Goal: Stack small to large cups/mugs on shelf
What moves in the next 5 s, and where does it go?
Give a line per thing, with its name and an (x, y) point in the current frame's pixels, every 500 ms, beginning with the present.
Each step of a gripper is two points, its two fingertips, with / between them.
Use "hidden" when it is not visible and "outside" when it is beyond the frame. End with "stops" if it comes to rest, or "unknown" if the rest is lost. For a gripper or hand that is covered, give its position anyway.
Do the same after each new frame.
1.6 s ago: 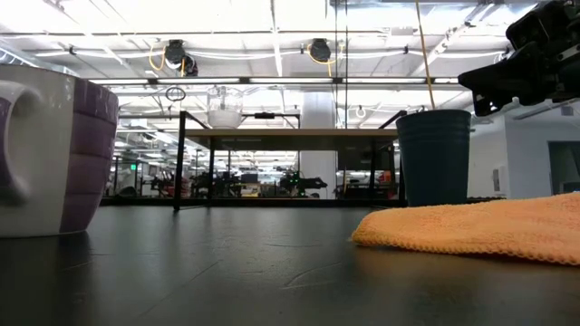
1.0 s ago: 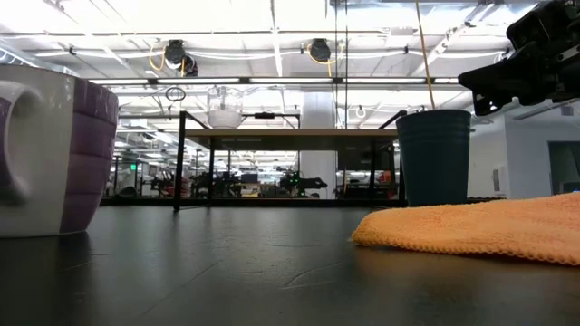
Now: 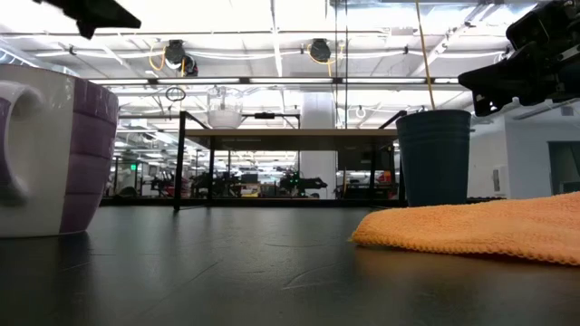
left gripper: (140, 23)/(140, 26) (128, 25)/(127, 29) (121, 30)/(120, 35) (137, 47)/(136, 51) (144, 63)/(143, 67) (143, 75)/(142, 79) (139, 83)/(138, 88) (117, 71)/(114, 75) (86, 69)/(83, 73) (65, 64)/(61, 66) (44, 58)/(39, 60)

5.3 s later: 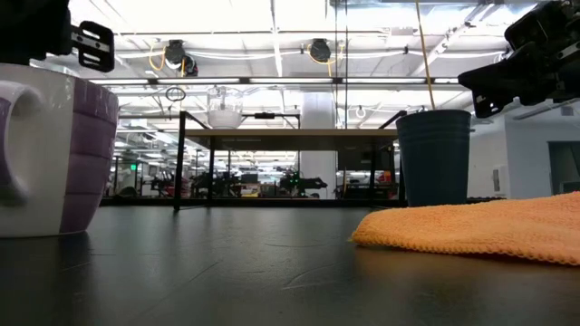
left gripper: (32, 54)/(25, 56) (27, 42)/(21, 43) (21, 30)/(16, 30) (16, 18)/(11, 17) (42, 12)/(37, 11) (73, 31)/(69, 31) (82, 44)/(79, 43) (86, 53)/(82, 53) (88, 60)/(72, 50) (89, 68)/(58, 44) (94, 93)/(62, 70)

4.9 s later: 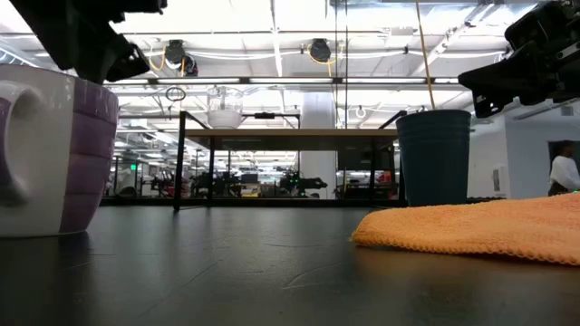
white and purple mug: (41, 150) (41, 150) (41, 150) (41, 150) (39, 149) (37, 149) (17, 141) (34, 113) (72, 70) (85, 67) (86, 72)
left gripper: (96, 92)/(63, 70) (87, 94)/(54, 71) (94, 116)/(62, 100) (96, 114)/(62, 96) (89, 110)/(56, 98) (86, 113)/(70, 105) (86, 112)/(77, 107) (91, 84)/(84, 80) (108, 43)/(100, 40) stops

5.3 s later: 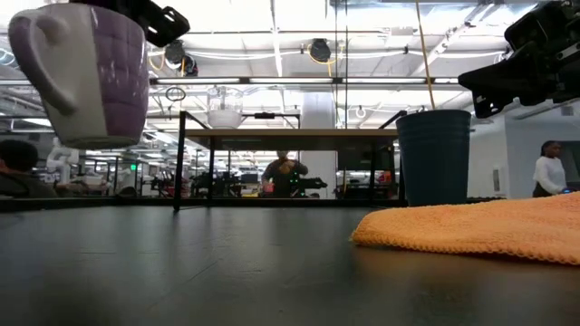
white and purple mug: (86, 75) (87, 47) (82, 27) (72, 13) (59, 20) (45, 27) (36, 30) (48, 20) (60, 9) (99, 3) (156, 1)
left gripper: (111, 43)/(103, 41) (105, 16)/(98, 15) outside outside outside outside outside outside outside outside outside

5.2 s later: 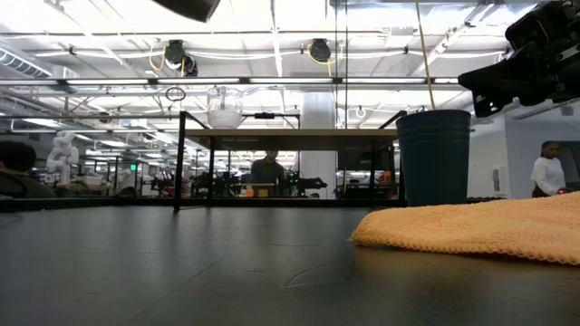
white and purple mug: (179, 0) (210, 0) (240, 0) (260, 4) (267, 25) (263, 49) (269, 52) (281, 54) (291, 61) (286, 75) (278, 83)
left gripper: outside outside outside outside (252, 17)/(247, 21) (250, 38)/(244, 42) (257, 41)/(251, 45) (268, 43)/(262, 48) (277, 53)/(272, 57) (274, 66)/(268, 71) (269, 71)/(264, 74)

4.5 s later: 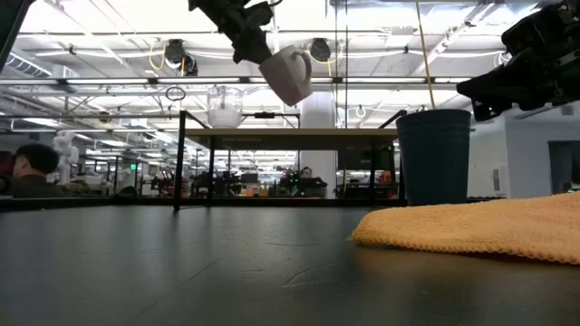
white and purple mug: (286, 75) (278, 83) (274, 94) (261, 96) (268, 81) (284, 77) (300, 81) (284, 104) (276, 101) stops
left gripper: (274, 66)/(268, 71) (269, 71)/(264, 74) (267, 80)/(261, 82) (255, 80)/(249, 83) (260, 67)/(254, 70) (274, 65)/(268, 69) (289, 69)/(283, 73) (276, 89)/(270, 91) (270, 85)/(264, 88) stops
right gripper: (457, 85)/(458, 91) (457, 84)/(458, 90) (457, 83)/(458, 89) (456, 79)/(457, 84) (455, 74)/(456, 80) (455, 73)/(456, 79) (455, 74)/(456, 80) (454, 79)/(455, 84) stops

